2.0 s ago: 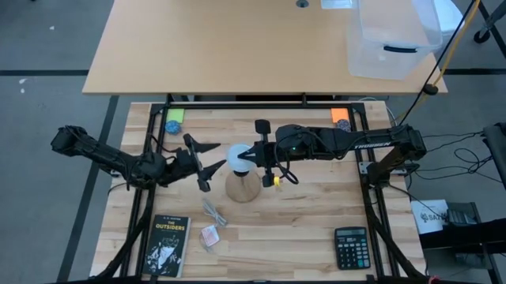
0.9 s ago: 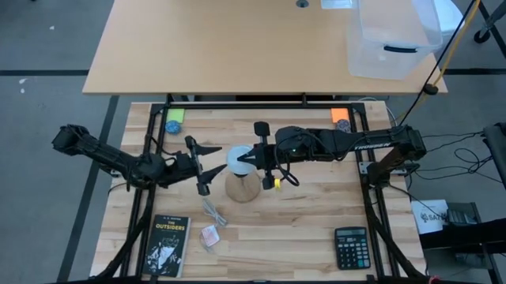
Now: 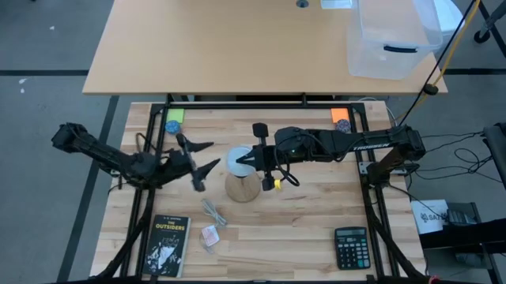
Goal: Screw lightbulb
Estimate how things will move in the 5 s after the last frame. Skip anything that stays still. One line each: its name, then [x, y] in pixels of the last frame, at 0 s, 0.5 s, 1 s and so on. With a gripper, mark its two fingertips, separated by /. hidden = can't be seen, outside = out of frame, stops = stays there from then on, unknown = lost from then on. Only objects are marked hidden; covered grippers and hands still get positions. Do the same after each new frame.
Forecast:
robot's left gripper: [215, 144]/[221, 160] [223, 149]/[228, 165] [220, 137]/[228, 151] [212, 141]/[219, 157] [213, 147]/[219, 164] [214, 148]/[219, 165] [213, 147]/[219, 164] [217, 145]/[223, 161] [221, 144]/[227, 160] [217, 137]/[225, 152] [214, 134]/[223, 147]
robot's right gripper: [238, 163]/[238, 163] [238, 162]/[238, 162] [238, 162]/[238, 162] [237, 162]/[237, 162] [236, 161]/[236, 156] [236, 160]/[235, 153] [247, 157]/[245, 145] [256, 147]/[256, 147] [252, 147]/[252, 147] [252, 153]/[252, 153] [253, 164]/[253, 164]

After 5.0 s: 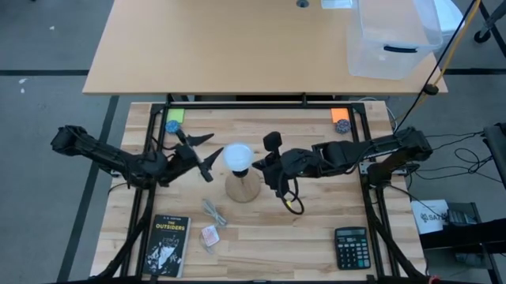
robot's left gripper: [214, 134]/[223, 147] [208, 149]/[214, 166] [215, 151]/[221, 168] [222, 146]/[227, 162] [221, 143]/[227, 159] [220, 138]/[227, 152] [210, 145]/[215, 161] [216, 147]/[221, 163] [220, 145]/[225, 161] [218, 139]/[225, 153] [211, 143]/[216, 159]
robot's right gripper: [253, 164]/[253, 164] [257, 154]/[257, 154] [253, 143]/[253, 143] [251, 144]/[251, 144] [253, 149]/[253, 149] [253, 160]/[253, 160] [256, 155]/[256, 155] [253, 147]/[253, 147] [254, 151]/[254, 151] [254, 159]/[254, 159] [257, 160]/[257, 160]

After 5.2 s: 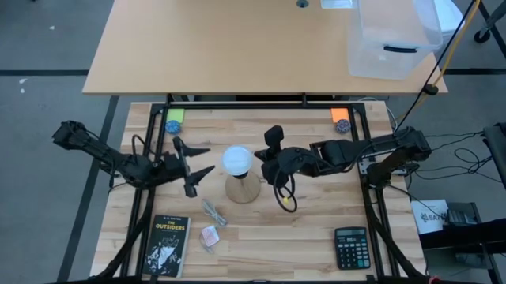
robot's left gripper: [211, 150]/[215, 166] [214, 153]/[218, 170] [222, 151]/[227, 167] [221, 146]/[227, 162] [217, 143]/[223, 157] [213, 156]/[217, 173] [218, 148]/[223, 164] [214, 141]/[221, 156] [212, 141]/[219, 156] [215, 160]/[219, 177] [222, 151]/[226, 167]
robot's right gripper: [255, 152]/[255, 152] [250, 145]/[250, 145] [250, 147]/[250, 147] [252, 153]/[252, 153] [255, 162]/[255, 162] [253, 149]/[253, 149] [251, 149]/[251, 149] [252, 158]/[252, 158] [256, 168]/[256, 168] [253, 151]/[253, 151] [250, 148]/[250, 148]

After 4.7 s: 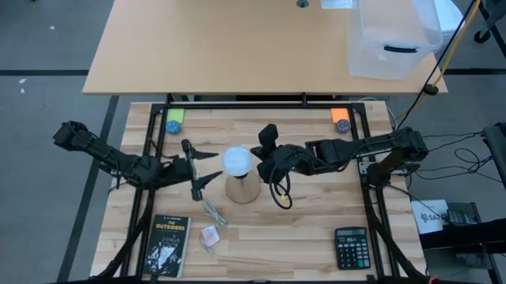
robot's left gripper: [219, 155]/[223, 172] [223, 149]/[227, 165] [215, 137]/[224, 151] [211, 144]/[218, 159] [213, 154]/[218, 170] [216, 143]/[223, 158] [215, 138]/[223, 152] [209, 153]/[213, 169] [215, 155]/[221, 171] [222, 154]/[228, 169] [226, 153]/[231, 169]
robot's right gripper: [251, 150]/[251, 150] [250, 151]/[250, 151] [252, 161]/[252, 161] [255, 158]/[255, 158] [248, 145]/[248, 145] [249, 149]/[249, 149] [249, 159]/[249, 159] [254, 154]/[254, 154] [249, 144]/[249, 144] [247, 149]/[247, 149] [249, 152]/[249, 152]

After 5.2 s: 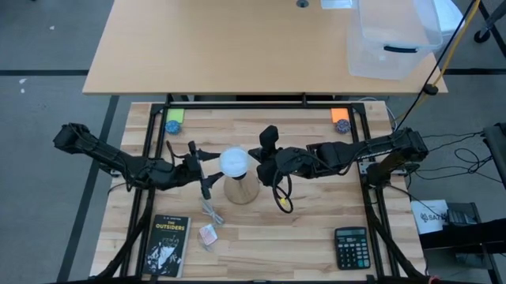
robot's left gripper: [224, 154]/[229, 169] [216, 159]/[220, 176] [217, 157]/[221, 173] [211, 156]/[216, 173] [214, 147]/[221, 162] [217, 138]/[224, 152] [216, 139]/[223, 153] [206, 151]/[211, 168] [213, 151]/[218, 167] [214, 145]/[220, 160] [215, 137]/[223, 151]
robot's right gripper: [249, 152]/[249, 152] [249, 150]/[249, 150] [248, 155]/[248, 155] [249, 155]/[249, 155] [250, 154]/[250, 154] [251, 159]/[251, 159] [252, 166]/[252, 166] [250, 152]/[250, 152] [248, 147]/[248, 147] [249, 153]/[249, 153] [248, 162]/[248, 162]

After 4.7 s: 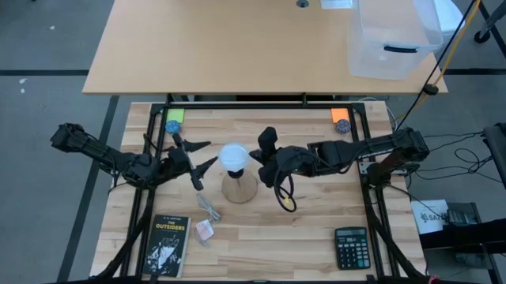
robot's left gripper: [212, 141]/[219, 156] [218, 137]/[226, 150] [210, 147]/[215, 163] [211, 154]/[216, 171] [215, 148]/[220, 164] [215, 140]/[222, 154] [219, 136]/[227, 149] [212, 151]/[216, 168] [212, 156]/[216, 173] [213, 144]/[219, 160] [215, 137]/[222, 151]
robot's right gripper: [249, 155]/[249, 155] [250, 166]/[250, 166] [251, 158]/[251, 158] [246, 148]/[246, 148] [246, 153]/[246, 153] [248, 159]/[248, 159] [248, 170]/[248, 170] [252, 153]/[252, 153] [247, 149]/[247, 149] [248, 150]/[248, 150] [247, 161]/[247, 161]

